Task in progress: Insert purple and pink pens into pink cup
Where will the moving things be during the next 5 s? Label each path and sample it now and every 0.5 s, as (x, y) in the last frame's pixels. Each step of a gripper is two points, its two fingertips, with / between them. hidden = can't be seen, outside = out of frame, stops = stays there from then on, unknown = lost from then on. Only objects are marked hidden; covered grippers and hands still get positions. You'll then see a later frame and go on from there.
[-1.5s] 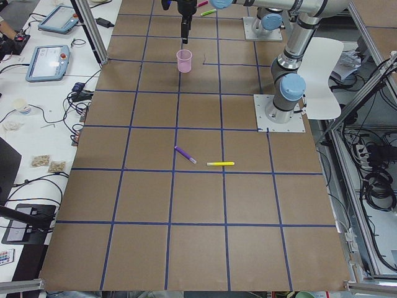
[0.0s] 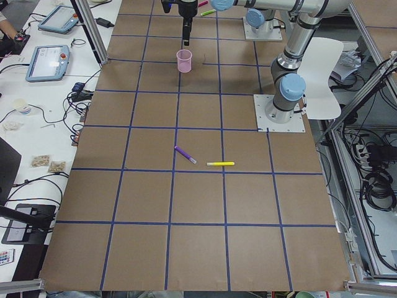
pink pen: (201, 4) hidden hidden hidden (201, 4) (201, 5) (202, 5) hidden hidden hidden (173, 15)
robot's left gripper: (187, 46)/(189, 33) (184, 59)/(187, 46) (181, 76)/(185, 62) (175, 108)/(182, 93) (167, 138)/(178, 125) (167, 151)/(179, 138) (169, 152)/(180, 140) stops
robot's right gripper: outside outside outside outside (210, 2)/outside (210, 4)/(202, 2) (208, 2)/(206, 2) outside outside outside (179, 8)/(177, 7)

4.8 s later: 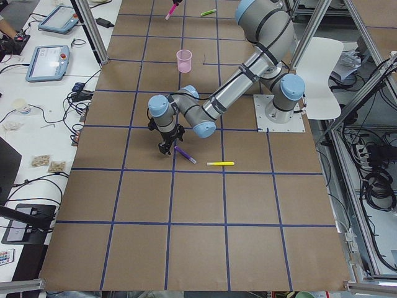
purple pen: (185, 155) (185, 155) (185, 155) (185, 155) (183, 154) (179, 145) (174, 130) (173, 107) (174, 72) (175, 52) (177, 51)
pink pen: (171, 11) (176, 24) (180, 34) (184, 43) (186, 52) (185, 56) (183, 57) hidden hidden (183, 57) (183, 57)
robot's left gripper: (170, 153)/(181, 141) (172, 154)/(182, 142) (174, 154)/(182, 144) (176, 152)/(180, 147) (176, 150)/(178, 148) (169, 140)/(171, 138) (165, 123)/(167, 121) (160, 93)/(162, 90) (164, 55)/(166, 53) (168, 43)/(170, 41) (171, 38)/(173, 36)
robot's right gripper: (178, 5)/(176, 4) (182, 13)/(179, 12) (186, 23)/(183, 23) (190, 33)/(187, 32) (192, 37)/(189, 36) (192, 38)/(189, 38) (189, 33)/(177, 29) (179, 7)/outside outside outside outside

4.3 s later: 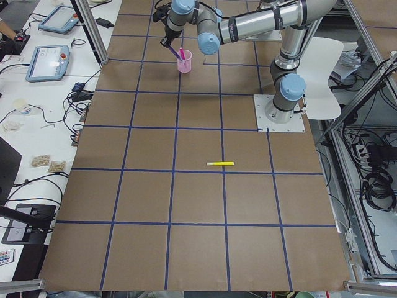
purple pen: (175, 53) (176, 52) (177, 51) (178, 50) (180, 54) (181, 56) stops
robot's left gripper: (167, 46)/(169, 44) (171, 38)/(172, 36) (170, 39)/(172, 37) (169, 40)/(171, 38) (172, 44)/(173, 43) (172, 48)/(175, 44) (170, 51)/(177, 41) (166, 50)/(172, 40) (162, 52)/(168, 40) (175, 52)/(179, 40) (182, 46)/(185, 33)

